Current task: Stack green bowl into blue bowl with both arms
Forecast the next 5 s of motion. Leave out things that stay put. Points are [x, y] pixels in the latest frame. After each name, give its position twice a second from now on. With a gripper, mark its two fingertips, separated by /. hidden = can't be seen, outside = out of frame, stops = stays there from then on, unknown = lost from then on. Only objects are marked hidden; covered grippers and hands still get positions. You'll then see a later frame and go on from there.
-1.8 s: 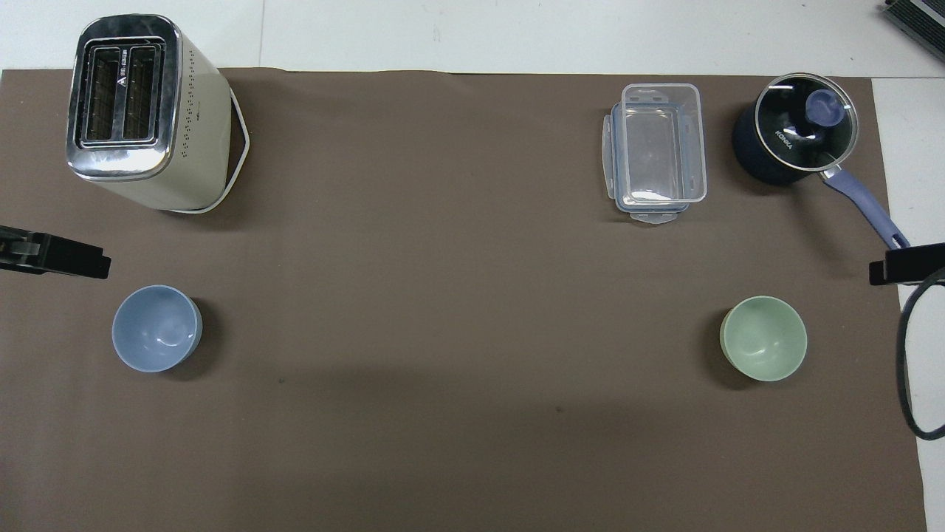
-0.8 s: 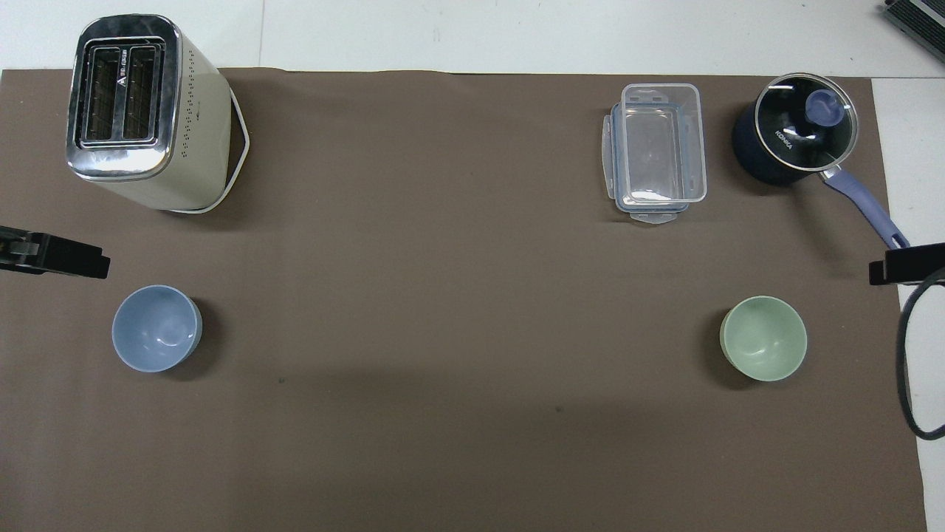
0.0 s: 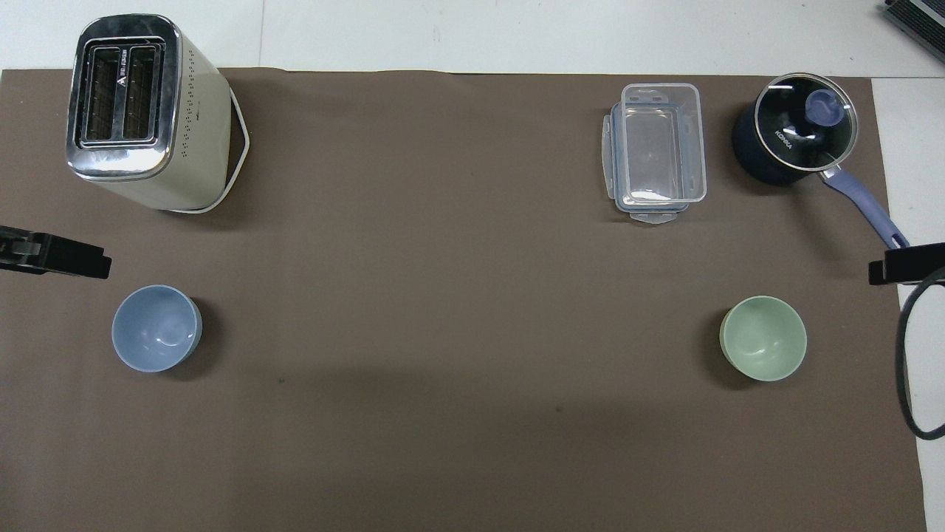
blue bowl: [156, 328] [156, 328] [156, 328] [156, 328] [156, 328] [156, 328] [158, 329] [159, 327] [199, 321] [309, 329] [416, 351]
robot's left gripper: [99, 266]/[12, 257] [99, 266]/[12, 257] [73, 260]/outside [62, 287]/outside [107, 302]/[54, 298] [137, 318]/[93, 315] [145, 322]/[110, 320] [135, 328]/[132, 328] [150, 316]/[147, 316] [292, 323]/[289, 323] [394, 349]/[391, 349]

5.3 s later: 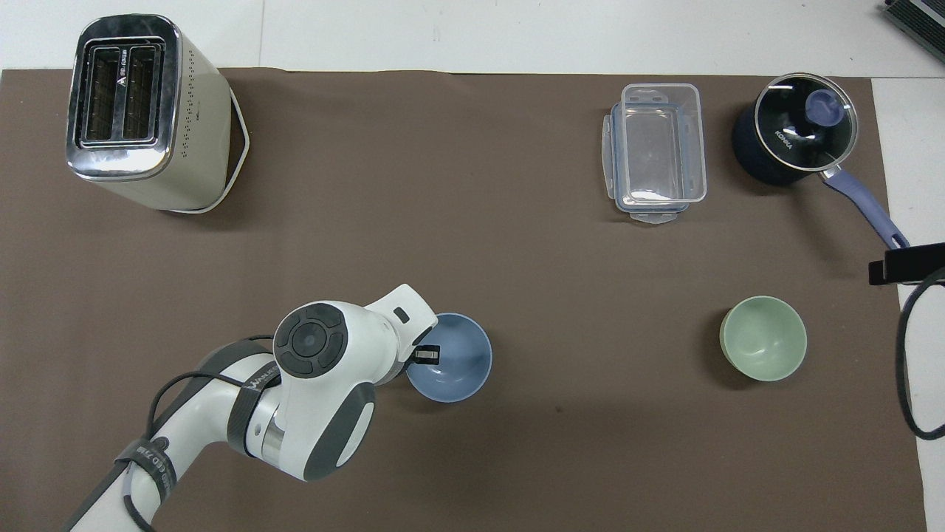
green bowl: [763, 338] [763, 338] [763, 338] [763, 338] [763, 338] [763, 338] [763, 338] [763, 338] [764, 339] [769, 341] [762, 296]
robot's left gripper: [413, 352]/[410, 352] [416, 351]/[400, 350] [400, 307]/[343, 307] [254, 245]/[184, 246] [153, 226]/[70, 223] [155, 222]/[72, 217] [155, 224]/[72, 220] [154, 247]/[71, 242] stops
robot's right gripper: outside/[880, 272] outside/[880, 272] outside/[880, 272] outside/[880, 272] outside/[884, 273] [900, 272]/[825, 278] [859, 290]/[804, 308] [825, 323]/[777, 338] [810, 332]/[782, 341] [806, 328]/[804, 329] [803, 280]/[801, 281]

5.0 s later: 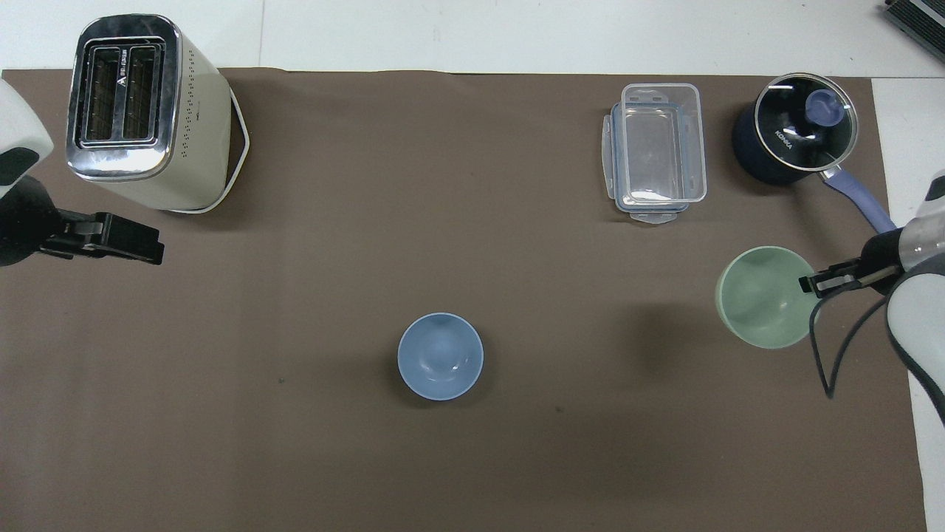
green bowl: [768, 297] [629, 293] [501, 313] [442, 329] [436, 340] [436, 349] stops
robot's right gripper: [807, 281]/[804, 282] [678, 282]/[675, 282] [544, 309]/[541, 309] [483, 328]/[480, 328] [476, 351]/[473, 351] [478, 349]/[476, 349] [481, 348]/[478, 348] [481, 358]/[472, 359] [516, 334]/[465, 335] [632, 275]/[565, 269] [793, 274]/[716, 265]

